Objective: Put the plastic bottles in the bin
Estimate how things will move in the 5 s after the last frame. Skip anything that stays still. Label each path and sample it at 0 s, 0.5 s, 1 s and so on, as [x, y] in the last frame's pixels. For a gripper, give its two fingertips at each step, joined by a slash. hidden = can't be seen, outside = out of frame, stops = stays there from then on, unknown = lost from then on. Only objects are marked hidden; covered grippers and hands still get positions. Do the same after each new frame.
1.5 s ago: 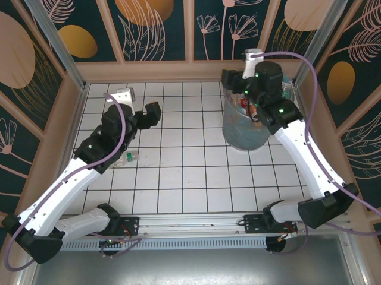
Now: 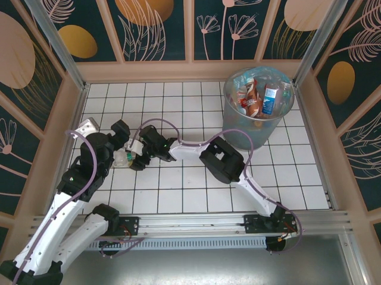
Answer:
clear plastic bottle with green label: [121, 159] [123, 159] [142, 130] [202, 87] [246, 76] [255, 91] [252, 99] [252, 102] stops
robot's left gripper: [101, 135]/[119, 122] [91, 133]/[112, 120] [94, 121]/[117, 111] [121, 104]/[141, 99] [132, 108]/[152, 105] [132, 108]/[152, 105] [131, 108]/[151, 105] [128, 112]/[149, 109] stops
robot's right gripper: [130, 165]/[133, 151] [136, 164]/[137, 157] [155, 148]/[159, 140] [209, 100]/[218, 96] [249, 99]/[259, 98] [254, 103]/[272, 104] [255, 89]/[267, 89] [256, 82]/[262, 83] [254, 84]/[263, 85] [256, 73]/[270, 75] [266, 84]/[278, 87]

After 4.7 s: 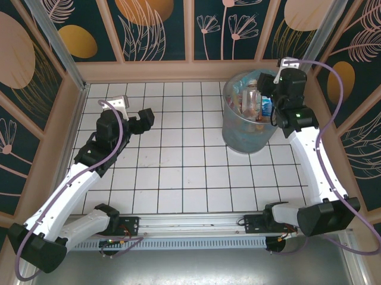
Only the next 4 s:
clear plastic bottle with green label: [251, 102] [250, 102] [250, 102] [250, 102] [252, 101] [254, 100] [252, 96] [248, 89] [247, 88]
translucent bin with blue liner: [255, 110] [255, 110] [255, 110] [255, 110] [257, 110] [258, 109] [256, 105] [253, 99] [252, 97]
robot's left gripper: [128, 113]/[148, 110] [127, 113]/[148, 110] [104, 111]/[128, 104] [97, 133]/[121, 125] [98, 138]/[120, 131] [96, 134]/[118, 128] [99, 133]/[121, 128] stops
robot's right gripper: [265, 76]/[278, 78] [265, 84]/[280, 87] [264, 89]/[281, 88] [253, 133]/[263, 132] [247, 140]/[257, 140] [264, 139]/[275, 140] [262, 136]/[274, 136] [259, 128]/[278, 131] [260, 129]/[279, 132]

